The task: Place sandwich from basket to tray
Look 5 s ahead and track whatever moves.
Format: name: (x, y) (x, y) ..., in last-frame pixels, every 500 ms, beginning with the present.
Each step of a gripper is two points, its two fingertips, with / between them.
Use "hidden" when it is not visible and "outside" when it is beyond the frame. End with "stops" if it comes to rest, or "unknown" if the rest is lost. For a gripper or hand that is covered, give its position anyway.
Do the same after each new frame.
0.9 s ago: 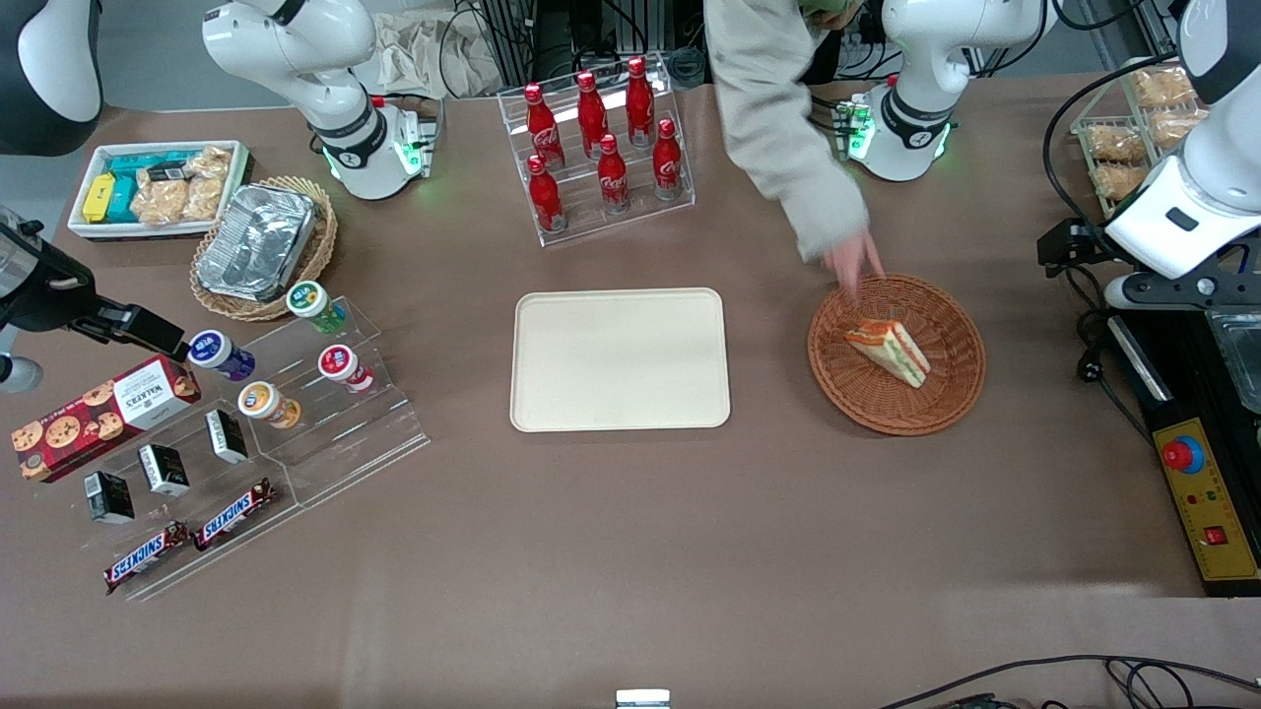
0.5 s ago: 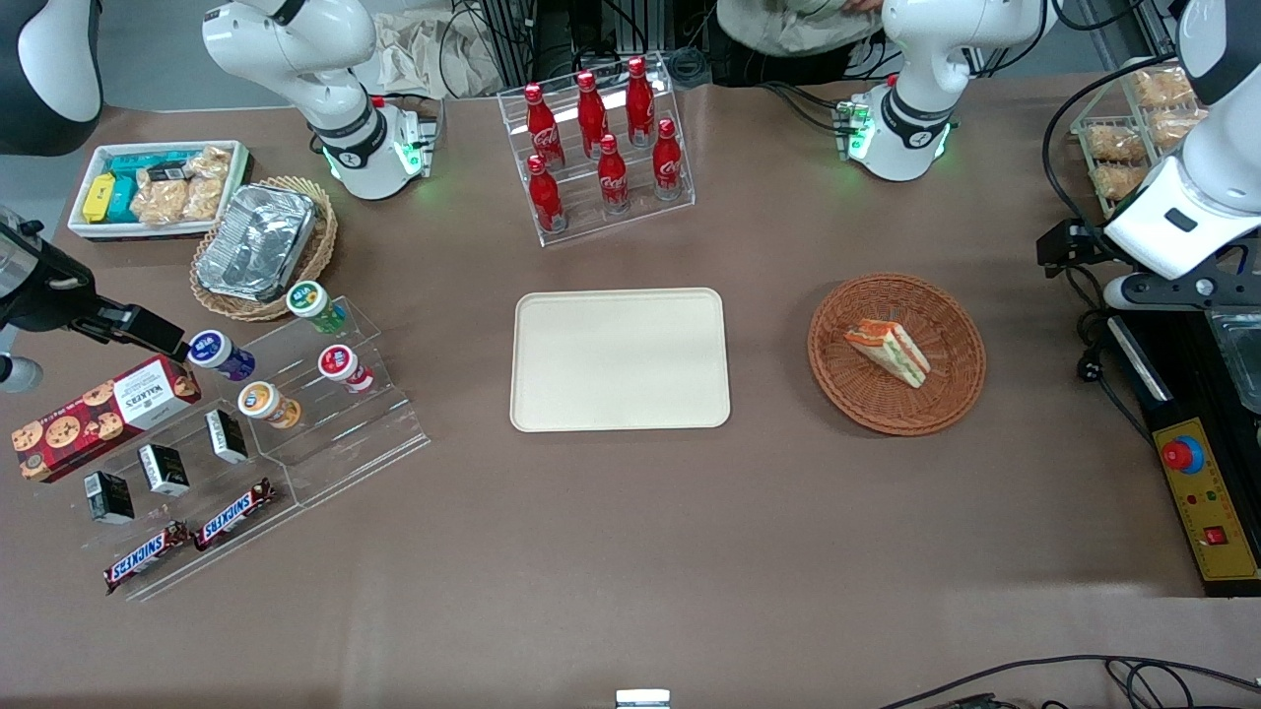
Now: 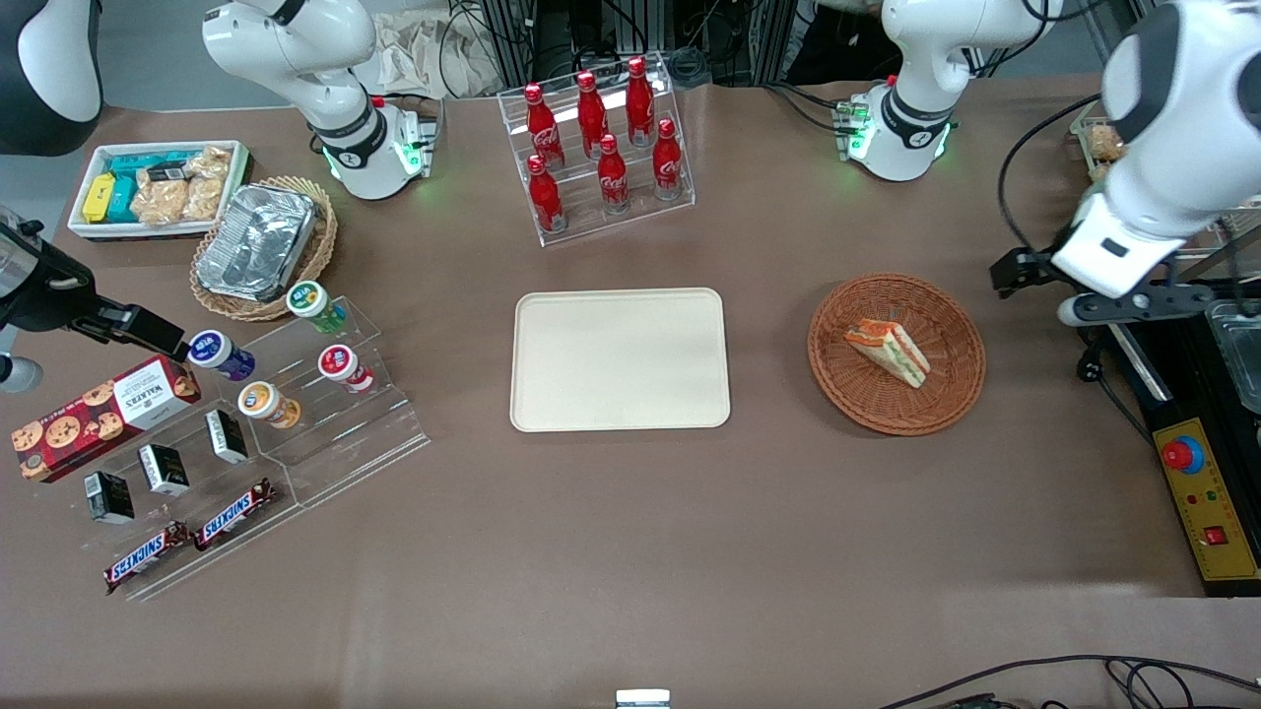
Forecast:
wrapped triangular sandwich: (889, 351) (889, 351) (889, 351) (889, 351) (889, 351) (892, 348) (911, 339) (941, 330) (971, 320) (906, 322) (823, 325)
gripper: (1002, 292)/(1076, 286) (948, 299)/(1001, 272) (916, 350)/(953, 312) (885, 370)/(915, 331) (880, 365)/(907, 327) (888, 361)/(904, 335) (921, 341)/(926, 332) (959, 336)/(965, 328) (986, 320)/(994, 313) (923, 306)/(931, 302) (811, 300)/(820, 296)

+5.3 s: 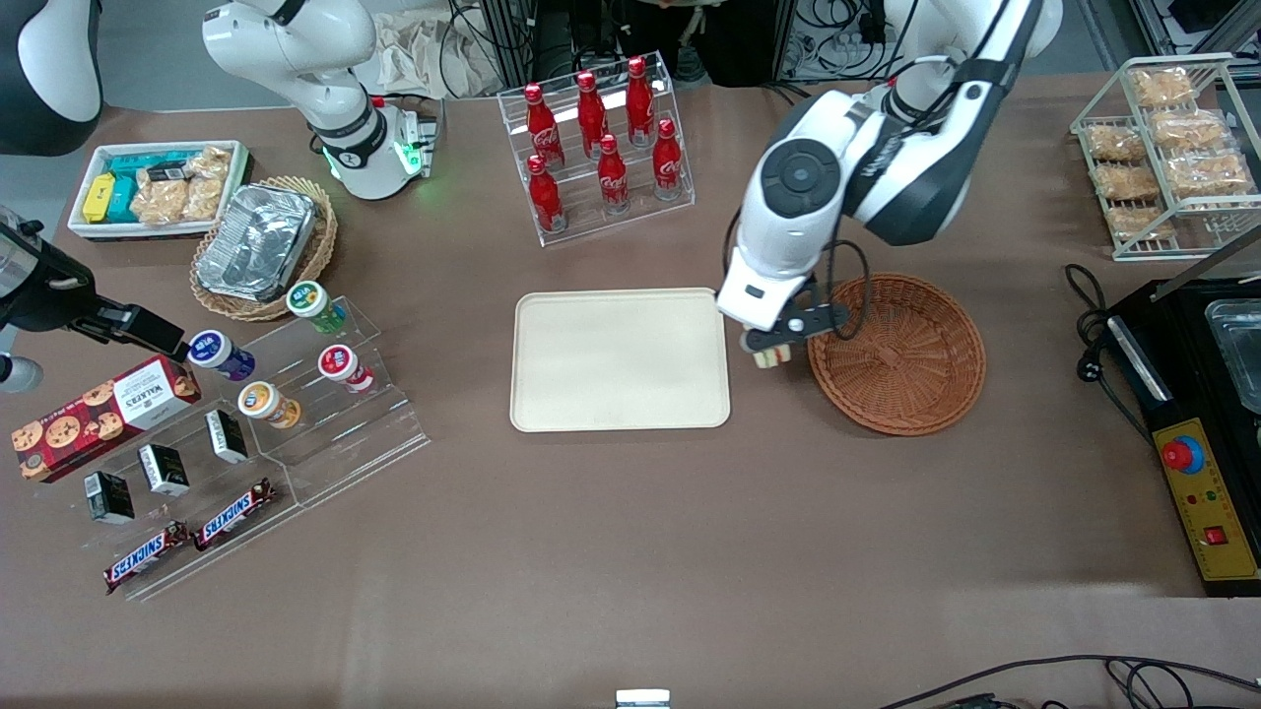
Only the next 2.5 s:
wrapped triangular sandwich: (766, 327) (728, 339) (709, 357) (704, 360) stops
gripper: (755, 312)/(764, 309) (708, 325)/(716, 323) (704, 347)/(712, 346) (690, 351)/(698, 350) (690, 358)/(722, 354) (789, 376)/(851, 364)

